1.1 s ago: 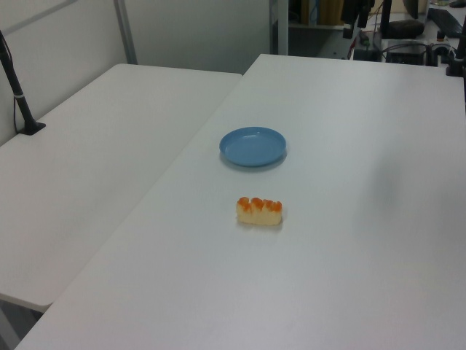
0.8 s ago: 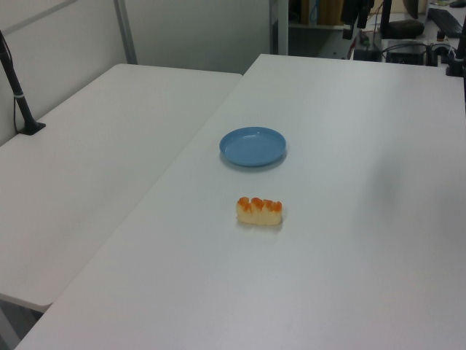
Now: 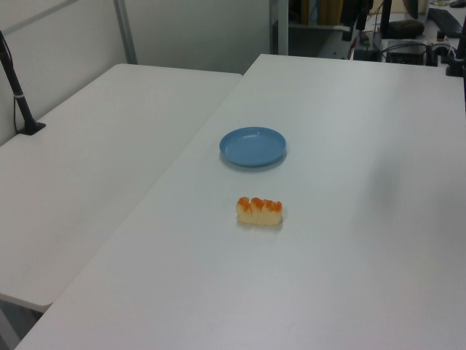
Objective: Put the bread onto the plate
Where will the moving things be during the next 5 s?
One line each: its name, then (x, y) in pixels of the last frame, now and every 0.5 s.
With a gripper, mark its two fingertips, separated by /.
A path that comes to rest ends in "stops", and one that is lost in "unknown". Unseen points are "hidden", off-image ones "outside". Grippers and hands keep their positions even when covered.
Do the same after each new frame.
yellow bread with orange top: (259, 211) (259, 211) (259, 211) (259, 211) (259, 211) (258, 212) (254, 205) (251, 163) (267, 124) (269, 123) (263, 136)
gripper: (360, 30)/(347, 41) (356, 37)/(344, 49) (336, 67)/(327, 80) (291, 126)/(277, 140) (272, 180)/(260, 199) (265, 203)/(253, 225) (257, 206)/(251, 216) (252, 162)/(247, 168) (272, 116)/(268, 122) (274, 121)/(270, 126) (266, 130)/(261, 138)

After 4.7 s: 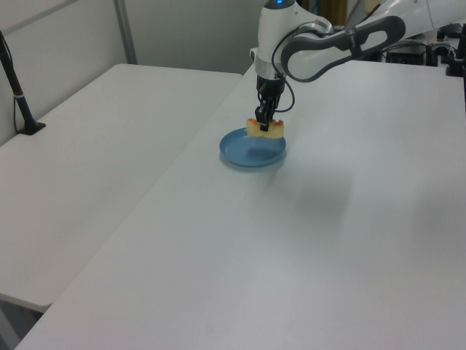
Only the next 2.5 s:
yellow bread with orange top: (265, 129) (262, 140) stops
gripper: (269, 125)/(265, 131) (269, 130)/(260, 143) (268, 114)/(254, 129) (314, 52)/(295, 65) (359, 24)/(339, 36) (361, 27)/(349, 41)

